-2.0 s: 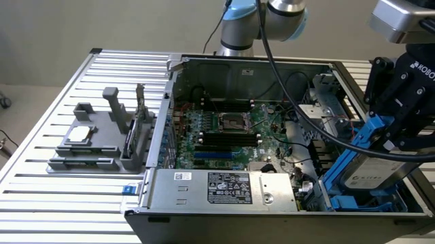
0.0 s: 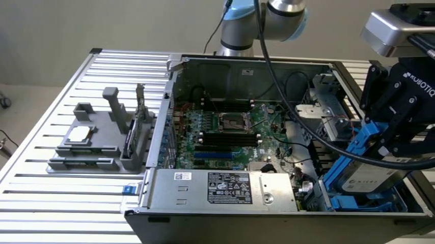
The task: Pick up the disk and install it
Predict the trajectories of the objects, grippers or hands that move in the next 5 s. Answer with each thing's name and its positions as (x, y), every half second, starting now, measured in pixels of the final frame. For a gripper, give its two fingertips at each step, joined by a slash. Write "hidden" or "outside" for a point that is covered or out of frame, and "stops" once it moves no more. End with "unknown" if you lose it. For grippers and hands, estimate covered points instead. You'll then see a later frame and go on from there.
hard disk in blue caddy: (364, 170) (359, 177) (354, 184) (349, 192) (345, 197) stops
gripper: (361, 147)/(369, 161) (359, 146)/(370, 164) (358, 144)/(371, 166) (357, 145)/(370, 167) (358, 146)/(371, 167) (363, 150)/(371, 163) (367, 153)/(373, 162) stops

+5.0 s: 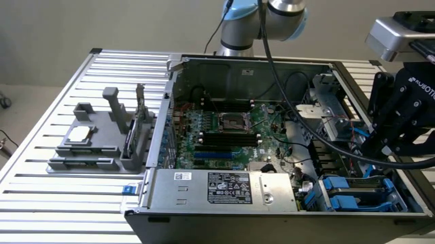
gripper: (368, 152)/(373, 161) (368, 152)/(372, 161) (368, 152)/(371, 161) (368, 152)/(370, 160) (368, 152)/(370, 160) (368, 151)/(369, 160) (368, 151)/(368, 159) (368, 151)/(367, 159) stops

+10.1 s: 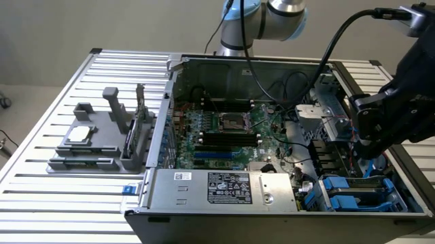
gripper: (369, 154)/(359, 154) (369, 155)/(358, 154) (368, 155)/(358, 154) (368, 156)/(358, 154) (368, 157)/(357, 154) (368, 157)/(357, 154) (368, 158)/(357, 154) (369, 158)/(358, 154) (369, 158)/(359, 153) (372, 159)/(361, 154) (376, 160)/(365, 155)

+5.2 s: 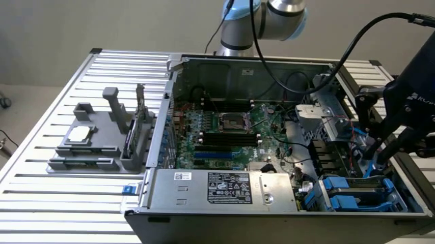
gripper: (378, 161)/(367, 155) (385, 162)/(373, 156) (391, 162)/(380, 157) (397, 163)/(385, 158) (400, 164)/(388, 159) (399, 166)/(387, 160) (398, 170)/(387, 164) (399, 175)/(388, 169) (400, 176)/(388, 170) (398, 175)/(387, 169) (396, 175)/(385, 169)

